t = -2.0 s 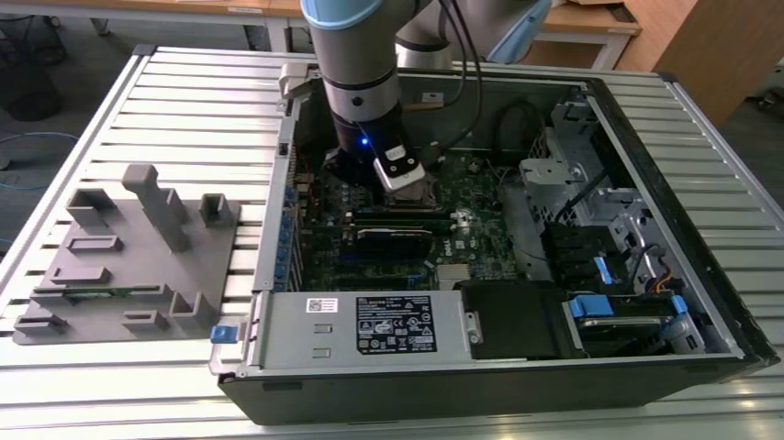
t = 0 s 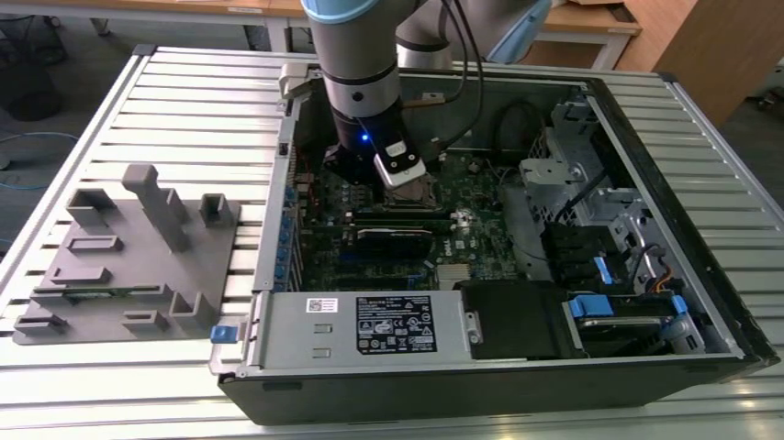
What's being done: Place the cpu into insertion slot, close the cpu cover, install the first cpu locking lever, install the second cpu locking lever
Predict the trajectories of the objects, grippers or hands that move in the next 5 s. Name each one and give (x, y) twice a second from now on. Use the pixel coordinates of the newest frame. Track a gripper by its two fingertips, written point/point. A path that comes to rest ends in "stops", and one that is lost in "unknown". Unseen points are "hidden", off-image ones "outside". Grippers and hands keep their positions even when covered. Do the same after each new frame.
gripper: (382, 207)/(382, 207) (382, 207)/(382, 207) (383, 207)/(382, 207) (383, 204)/(382, 204) (383, 200)/(383, 200) (383, 196)/(383, 196) (384, 192)/(383, 192) (384, 188)/(383, 188) (384, 188)/(383, 188) (379, 188)/(378, 188) (377, 189)/(376, 189)

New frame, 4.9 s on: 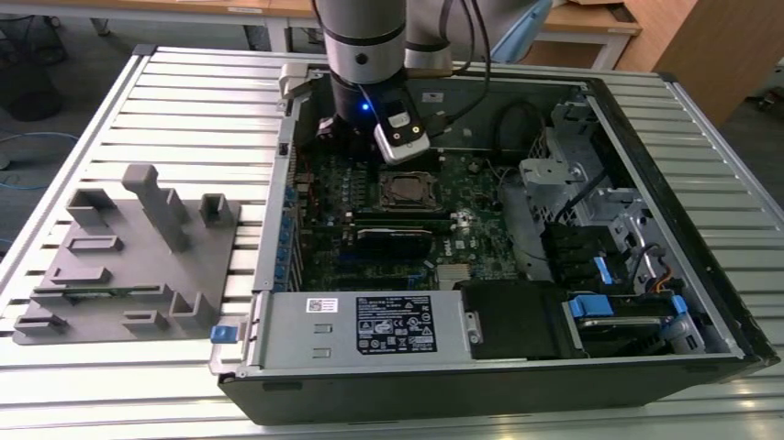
gripper: (377, 189)/(376, 189) (379, 189)/(379, 189) (389, 189)/(388, 189) (398, 189)/(398, 189) (400, 189)/(399, 189) (400, 193)/(400, 193) (400, 196)/(400, 196) stops

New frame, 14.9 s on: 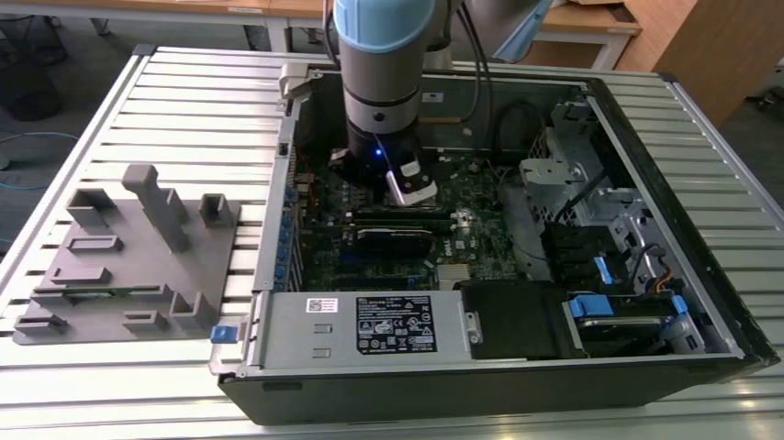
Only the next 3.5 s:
gripper: (382, 209)/(381, 209) (382, 201)/(382, 201) (384, 198)/(384, 198) (392, 198)/(391, 198) (401, 198)/(401, 198) (407, 194)/(407, 194) stops

